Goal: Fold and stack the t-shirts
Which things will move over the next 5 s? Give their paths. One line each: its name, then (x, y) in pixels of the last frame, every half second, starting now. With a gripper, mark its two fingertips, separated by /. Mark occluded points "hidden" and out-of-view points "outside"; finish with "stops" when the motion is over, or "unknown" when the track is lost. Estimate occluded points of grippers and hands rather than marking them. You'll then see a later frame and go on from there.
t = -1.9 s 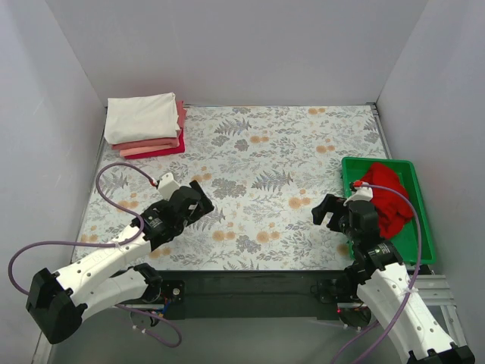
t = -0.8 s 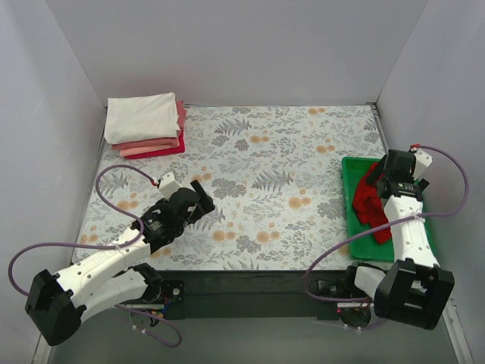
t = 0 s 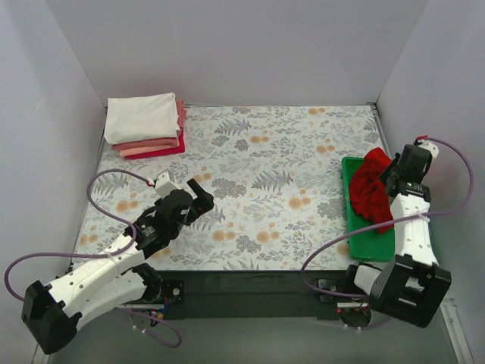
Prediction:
red t-shirt: (377, 190) (359, 121) (249, 183) (244, 194) (242, 198) (242, 198) (244, 195) (248, 181) (251, 168) (229, 167) (218, 195)
robot's left gripper: (189, 209)/(212, 196) (190, 213)/(212, 198) (182, 221)/(203, 203) (176, 237)/(198, 218) (193, 245)/(207, 235) (206, 239)/(207, 239) (204, 223)/(206, 222) (188, 166)/(189, 164) (145, 123)/(146, 121) (59, 126)/(59, 124) (100, 104)/(101, 102)
robot's right gripper: (389, 175)/(389, 176) (352, 106)/(353, 106) (285, 154)/(301, 150) (291, 188)/(315, 184) (274, 222)/(295, 216) (261, 241)/(280, 233) (278, 229)/(278, 229) (322, 177)/(322, 177) (363, 138)/(363, 138) (413, 132)/(413, 132) (371, 145)/(371, 145)

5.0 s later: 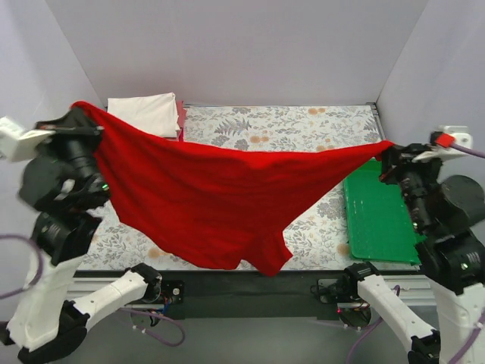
red t-shirt: (216, 195) (236, 199) (237, 198) (238, 197) (238, 197) (238, 197) (238, 197) (238, 192) (238, 187) stops
robot's left gripper: (78, 105)/(80, 103) (181, 117)/(183, 116) (205, 112)/(216, 108) (212, 127)/(236, 119) (225, 214)/(251, 210) (221, 275)/(247, 276) (222, 276)/(241, 275) (225, 272)/(231, 272) (193, 239)/(195, 238) (163, 221)/(165, 219) (163, 218)/(164, 216)
robot's right gripper: (383, 141)/(383, 141) (333, 193)/(333, 193) (330, 191)/(330, 191) (326, 197)/(327, 197) (315, 189)/(339, 190) (317, 187)/(341, 188) (317, 191)/(342, 192) (317, 192)/(342, 193) (313, 195)/(337, 195) (297, 222)/(319, 220) (308, 232)/(329, 237)

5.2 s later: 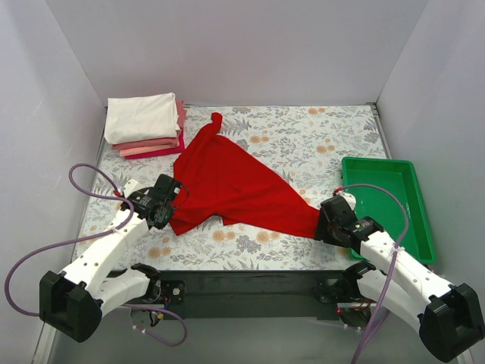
red t-shirt: (236, 188) (236, 188) (236, 188) (238, 182) (235, 165) (221, 159) (232, 179) (243, 120) (251, 94) (254, 162) (255, 170)
robot's left gripper: (163, 218)/(164, 217) (161, 220)/(163, 218) (161, 220)/(162, 219) (164, 200)/(165, 199) (136, 121)/(137, 119) (65, 74)/(66, 73) (111, 35)/(113, 34) (168, 20)/(170, 19) (157, 93)/(159, 92) (180, 211)/(181, 210) (174, 229)/(175, 228)
robot's right gripper: (317, 235)/(332, 239) (321, 237)/(332, 239) (319, 232)/(322, 232) (320, 209)/(320, 209) (350, 142)/(350, 142) (416, 135)/(416, 135) (384, 111)/(384, 111) (372, 68)/(372, 68) (342, 122)/(342, 122) (323, 204)/(323, 204) (328, 218)/(328, 218)

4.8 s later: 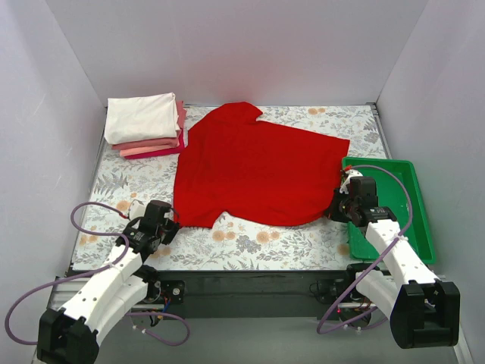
red t-shirt: (255, 167) (253, 174) (252, 180) (252, 182) (252, 183) (252, 184) (252, 183) (252, 182) (252, 177) (251, 171) (250, 169)
robot's left gripper: (177, 228)/(178, 226) (167, 235)/(168, 234) (170, 230)/(171, 228) (167, 220)/(168, 218) (163, 220)/(164, 218) (165, 224)/(166, 223) (164, 226)/(165, 224) (168, 217)/(169, 216) (178, 191)/(179, 189) (182, 168)/(183, 166) (187, 155)/(188, 154)
robot's right gripper: (326, 212)/(326, 212) (327, 225)/(327, 225) (326, 231)/(326, 231) (320, 244)/(324, 246) (319, 238)/(330, 241) (312, 251)/(324, 251) (317, 254)/(320, 254) (315, 247)/(315, 247) (314, 223)/(314, 223) (319, 211)/(319, 211) (322, 204)/(322, 204)

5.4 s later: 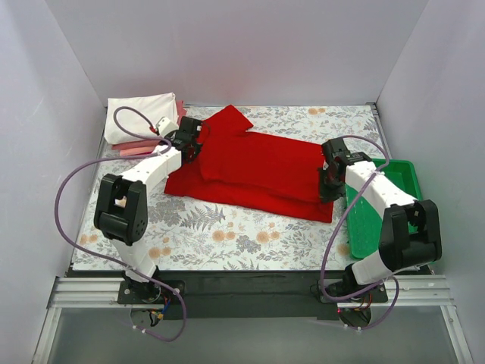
red t-shirt: (250, 168) (251, 168) (252, 168) (252, 171) (250, 187) (248, 199) stops
robot's left gripper: (191, 152)/(192, 151) (190, 152)/(207, 137) (183, 167)/(202, 151) (175, 189)/(191, 171) (165, 222)/(178, 200) (157, 244)/(168, 219) (181, 220)/(199, 199) (196, 226)/(209, 215) (201, 223)/(203, 221) (206, 220)/(207, 219) (211, 209)/(212, 208)
robot's right gripper: (323, 202)/(323, 202) (314, 192)/(333, 193) (288, 194)/(310, 192) (282, 205)/(304, 203) (288, 214)/(310, 212) (294, 230)/(316, 229) (291, 224)/(313, 222) (292, 228)/(314, 226) stops

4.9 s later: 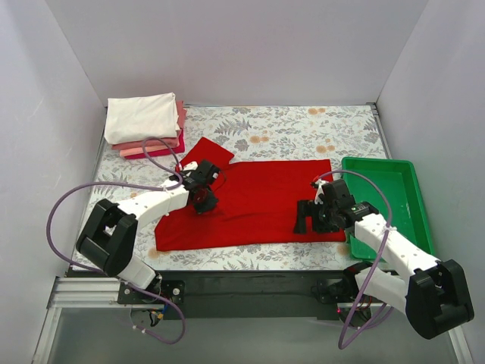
robot's left gripper: (210, 209)/(212, 208) (216, 205)/(218, 204) (209, 201)/(229, 196) (195, 213)/(220, 203) (193, 216)/(216, 204) (201, 195)/(224, 184) (202, 183)/(224, 173) (193, 142)/(215, 130) (194, 141)/(210, 135) (196, 141)/(208, 138) (200, 141)/(202, 140)
robot's right gripper: (294, 231)/(316, 229) (295, 232)/(317, 230) (295, 233)/(317, 232) (295, 233)/(318, 231) (296, 232)/(318, 231) (296, 231)/(319, 229) (298, 229)/(321, 227) (303, 211)/(327, 209) (307, 209)/(332, 208) stops

